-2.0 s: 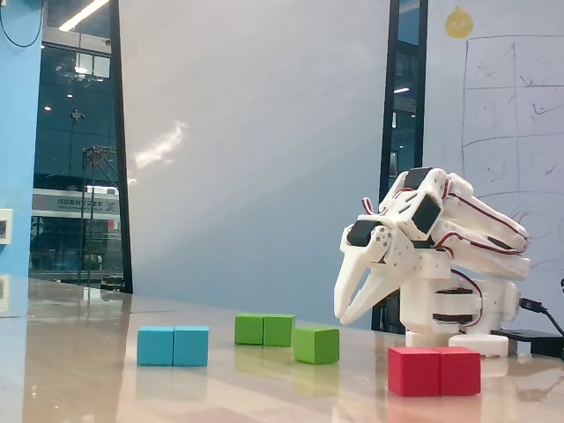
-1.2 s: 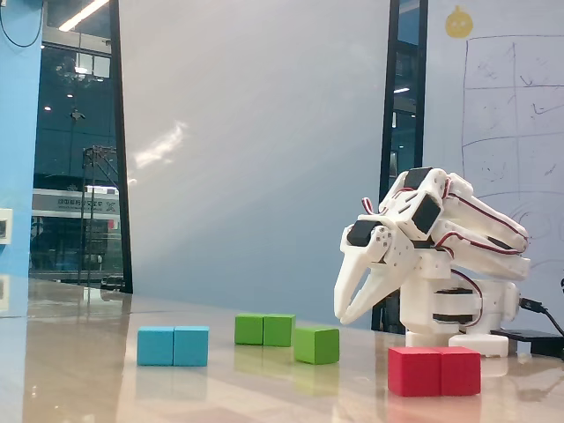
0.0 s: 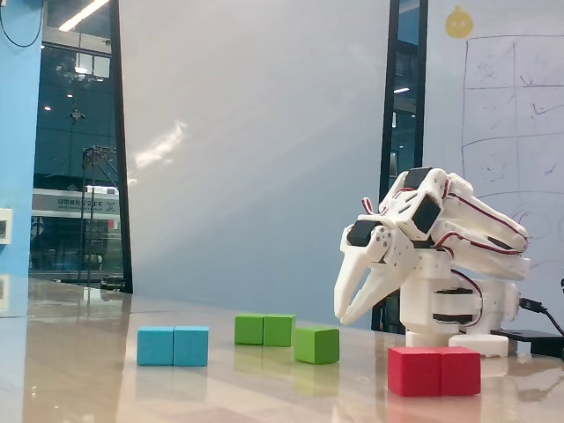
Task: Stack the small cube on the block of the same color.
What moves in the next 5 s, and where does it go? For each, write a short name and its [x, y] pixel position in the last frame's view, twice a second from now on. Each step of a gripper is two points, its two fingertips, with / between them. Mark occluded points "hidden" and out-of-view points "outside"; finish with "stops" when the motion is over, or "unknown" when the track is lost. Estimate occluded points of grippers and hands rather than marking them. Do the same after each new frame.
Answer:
gripper: [343, 321]/[343, 321] [343, 321]/[343, 321] [343, 321]/[343, 321] [335, 275]/[335, 275] [319, 302]/[319, 302] [327, 320]/[327, 320] [334, 319]/[334, 319] [336, 320]/[286, 326] [338, 333]/[278, 350] [336, 331]/[277, 348] [331, 341]/[271, 357]

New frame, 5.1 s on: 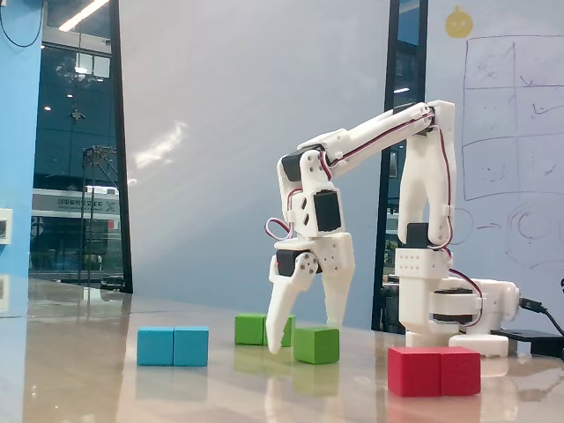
small green cube: [316, 345] [320, 344] [292, 323] [255, 290] [250, 286] [255, 298] [257, 301] stops
gripper: [331, 343]/[278, 357] [331, 345]/[307, 352] [301, 331]/[276, 333] [257, 289]/[232, 286] [260, 286]/[236, 282] [267, 304]/[243, 303] [267, 305]/[244, 304] [274, 310]/[241, 310] [274, 306]/[215, 308] [270, 305]/[206, 305] [283, 271]/[219, 256]

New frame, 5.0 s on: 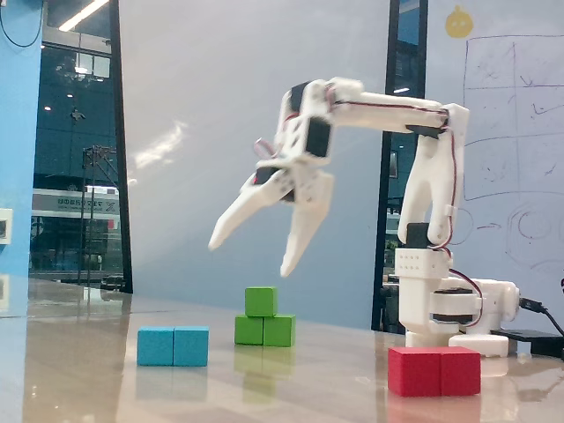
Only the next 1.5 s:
gripper: [283, 271]/[219, 256] [310, 301]/[281, 287] [343, 333]/[342, 332] [347, 325]/[347, 324]

